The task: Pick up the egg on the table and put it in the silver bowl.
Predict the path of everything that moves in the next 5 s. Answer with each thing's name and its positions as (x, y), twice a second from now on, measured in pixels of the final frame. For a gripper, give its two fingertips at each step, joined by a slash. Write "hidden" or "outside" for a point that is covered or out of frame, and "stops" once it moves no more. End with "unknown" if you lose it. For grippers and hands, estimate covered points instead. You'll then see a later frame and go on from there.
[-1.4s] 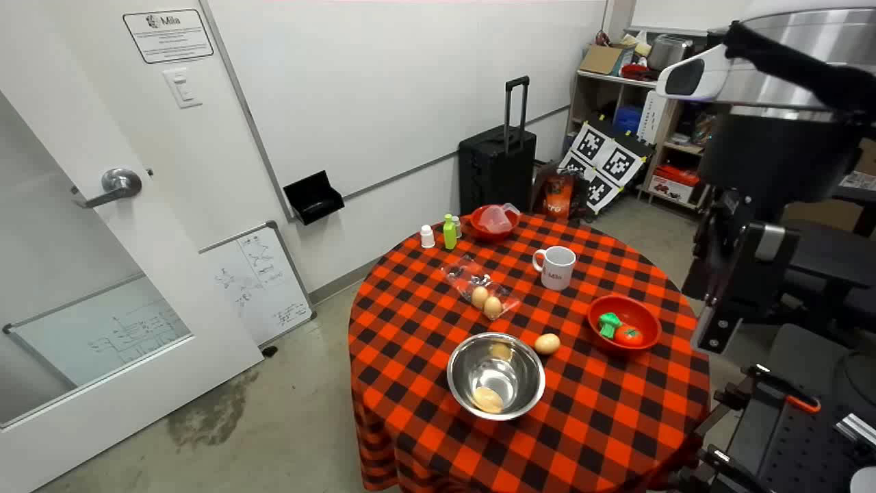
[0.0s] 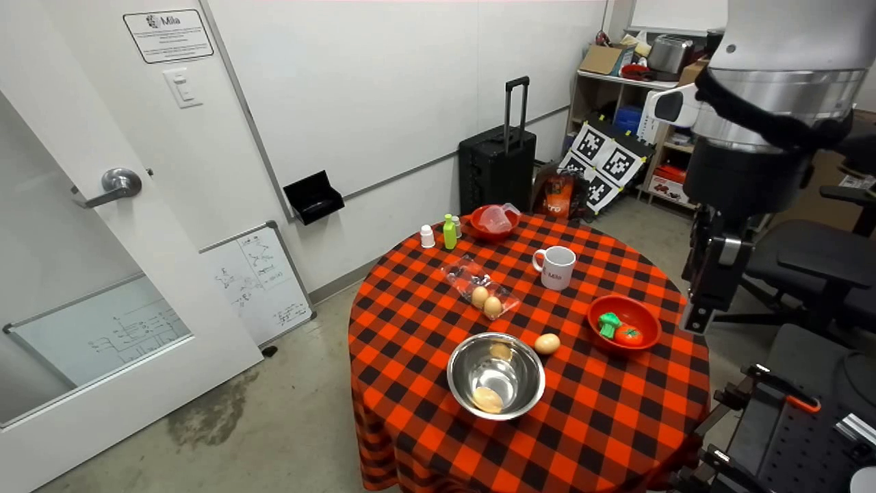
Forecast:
brown egg: (546, 344) (546, 344) (546, 344) (546, 344) (546, 344) (546, 344) (546, 344) (546, 344) (546, 344) (548, 335) (550, 325)
gripper: (689, 277)/(687, 322) (661, 268)/(648, 309) (645, 278)/(644, 321) (616, 283)/(630, 322) (580, 291)/(598, 323) (560, 309)/(576, 339) (554, 321)/(571, 349) (547, 323)/(564, 349) (543, 329)/(560, 354) (544, 340)/(557, 359) (545, 337)/(553, 349)

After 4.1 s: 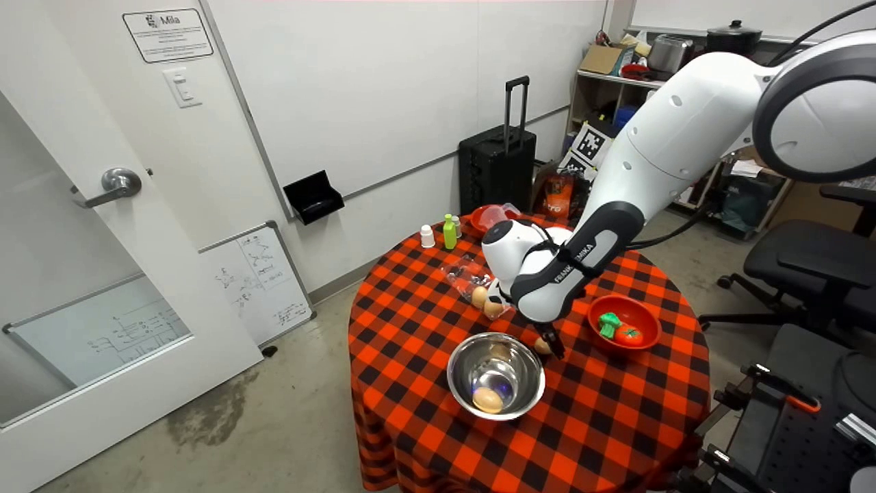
brown egg: (546, 344) (548, 333) (551, 323) (553, 314) (547, 316) (524, 337) (511, 354) (505, 364) (500, 375) stops
gripper: (543, 331)/(560, 355) (544, 340)/(556, 357) (545, 335)/(553, 347) (553, 310)/(560, 324) (550, 306)/(555, 323) (525, 334)/(522, 354) (508, 352)/(501, 370) (507, 363)/(499, 380) (505, 371)/(496, 387) (505, 371)/(496, 387) (511, 361)/(494, 386)

